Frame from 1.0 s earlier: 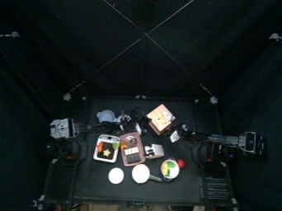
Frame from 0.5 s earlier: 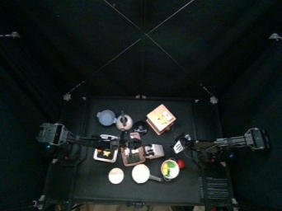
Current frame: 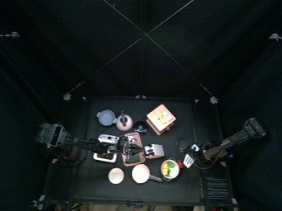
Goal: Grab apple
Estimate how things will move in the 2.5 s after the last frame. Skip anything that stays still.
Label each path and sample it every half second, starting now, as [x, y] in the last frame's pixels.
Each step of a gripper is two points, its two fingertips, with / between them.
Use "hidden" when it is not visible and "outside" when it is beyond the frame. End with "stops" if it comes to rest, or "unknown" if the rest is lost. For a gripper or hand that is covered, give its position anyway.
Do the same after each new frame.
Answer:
robot's left gripper: [142, 147]/[142, 153] [140, 147]/[140, 153] [140, 147]/[140, 153] [140, 147]/[140, 153] [138, 147]/[138, 153] [133, 146]/[133, 152]
robot's right gripper: [179, 162]/[183, 154] [182, 166]/[185, 157] [180, 168]/[182, 159] [180, 169]/[182, 160] [181, 168]/[183, 159] [181, 167]/[183, 158]

